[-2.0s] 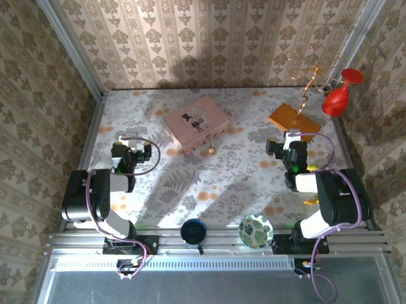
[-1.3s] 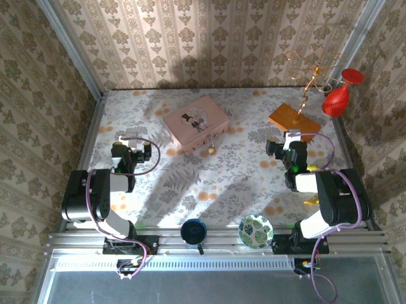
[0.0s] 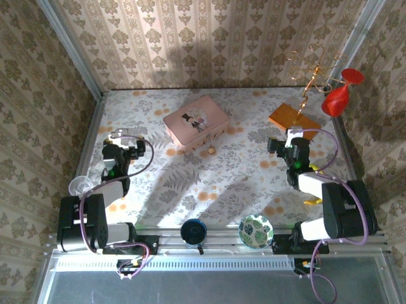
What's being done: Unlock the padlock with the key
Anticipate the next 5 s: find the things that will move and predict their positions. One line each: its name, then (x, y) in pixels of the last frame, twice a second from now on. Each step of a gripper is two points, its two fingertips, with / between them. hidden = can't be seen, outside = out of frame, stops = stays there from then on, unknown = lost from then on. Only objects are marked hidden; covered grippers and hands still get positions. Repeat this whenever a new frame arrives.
small silver key: (246, 179) (246, 179) (246, 179) hidden hidden hidden hidden hidden (239, 170) hidden hidden
robot's left gripper: (116, 137)/(139, 136) (124, 135)/(146, 131) (151, 142)/(171, 140) (153, 142)/(173, 140) (154, 143)/(174, 140) (155, 144)/(174, 141) (155, 144)/(175, 141) (156, 143)/(176, 140) (159, 144)/(178, 141) (180, 152)/(195, 151) (203, 151)/(211, 151)
robot's right gripper: (274, 137)/(297, 139) (276, 144)/(292, 148) (252, 175)/(263, 176) (245, 176)/(255, 176) (242, 175)/(249, 175) (242, 179)/(247, 179) (243, 180)/(247, 180) (245, 179)/(245, 179) (244, 172)/(244, 172) (236, 160)/(236, 160) (224, 155)/(224, 155)

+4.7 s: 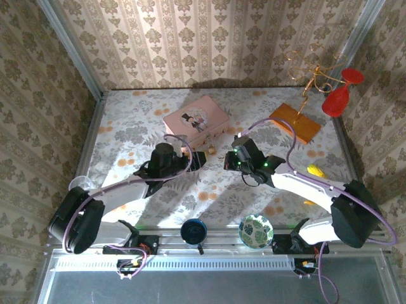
small silver key: hidden (219, 154) (218, 153) (217, 152) (216, 152) (215, 151) (213, 153) (212, 158) (210, 162) stops
robot's left gripper: (193, 154)/(205, 154) (206, 150)/(214, 150) (212, 154)/(216, 154) (214, 149)/(217, 149) (215, 150)/(217, 149) (215, 149)/(215, 149) (202, 145)/(202, 145) (208, 161)/(208, 161) (208, 165)/(208, 165) (209, 161)/(209, 161) (209, 162)/(209, 162)
robot's right gripper: (228, 158)/(228, 158) (223, 153)/(223, 153) (223, 152)/(223, 152) (221, 152)/(221, 152) (221, 151)/(221, 152) (221, 152)/(221, 152) (228, 151)/(237, 152) (213, 162)/(220, 156) (212, 167)/(216, 161) (212, 166)/(215, 160) (208, 167)/(209, 163)

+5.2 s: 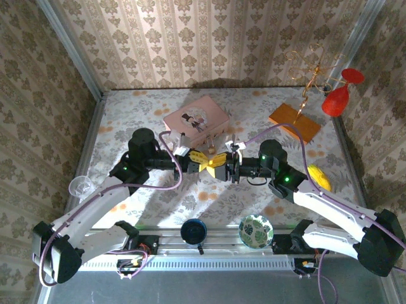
small silver key: (209, 163) (209, 163) (209, 163) (208, 162) (207, 160) (206, 154) (204, 155) (203, 152) (203, 149) (210, 149) (223, 153)
robot's left gripper: (209, 162)/(209, 162) (209, 162)/(209, 163) (209, 163)/(209, 163) (208, 162)/(208, 162) (204, 147)/(205, 161) (200, 145)/(203, 154) (205, 145)/(206, 149) (206, 147)/(206, 147) (204, 139)/(204, 139) (204, 136)/(204, 136) (193, 132)/(200, 132)
robot's right gripper: (208, 167)/(209, 163) (210, 166)/(211, 161) (210, 166)/(211, 161) (209, 165)/(209, 164) (210, 161)/(210, 161) (210, 154)/(210, 154) (206, 155)/(206, 155) (206, 154)/(206, 154) (204, 149)/(205, 148) (204, 146)/(204, 146) (212, 144)/(212, 144)

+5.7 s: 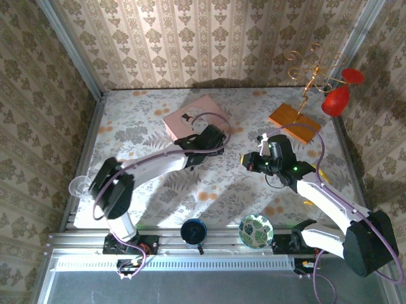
small silver key: (241, 157) (243, 158) (244, 159) (244, 159) (243, 160) (242, 160) (231, 168) (223, 172) (220, 170) (220, 167) (221, 165)
robot's left gripper: (193, 145)/(216, 142) (199, 149)/(213, 148) (204, 146)/(217, 144) (208, 144)/(215, 143) (207, 146)/(215, 144) (209, 145)/(214, 145) (208, 153)/(212, 151) (210, 155)/(214, 152) (214, 155)/(218, 153) stops
robot's right gripper: (243, 159)/(243, 160) (247, 164)/(247, 164) (247, 162)/(247, 162) (246, 162)/(246, 162) (244, 162)/(244, 162) (243, 162)/(244, 162) (230, 172)/(230, 172) (224, 173)/(224, 173) (221, 171)/(221, 171) (222, 169)/(222, 169) (224, 167)/(224, 167)

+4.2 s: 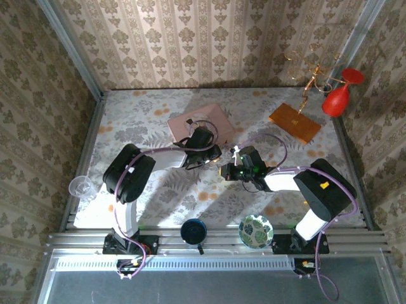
small silver key: (219, 168) (221, 166) (221, 165) (220, 163) (219, 163) (221, 163) stops
robot's right gripper: (221, 170)/(221, 170) (223, 168)/(223, 168) (223, 167)/(223, 167) (222, 166)/(222, 166) (221, 167)/(221, 167) (222, 166)/(222, 166) (224, 163)/(224, 163) (223, 163)/(223, 163) (223, 161)/(223, 161) (223, 160)/(223, 160) (231, 162)/(235, 164)

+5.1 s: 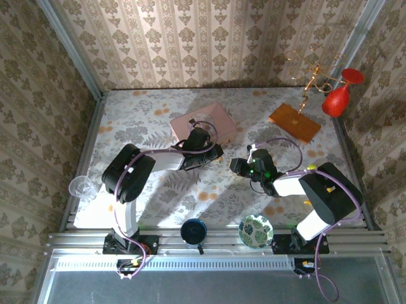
small silver key: (223, 161) (223, 161) (222, 161) hidden (222, 160) (221, 160) (220, 159) (219, 158) (219, 156) (220, 153) (221, 151)
robot's right gripper: (231, 162)/(235, 164) (224, 160)/(228, 161) (220, 162)/(224, 162) (222, 163)/(228, 162) (224, 157)/(231, 156) (221, 159)/(229, 159) (219, 159)/(225, 159) (220, 158)/(222, 159) (221, 157)/(222, 158) (223, 153)/(223, 154) (223, 151)/(223, 152)

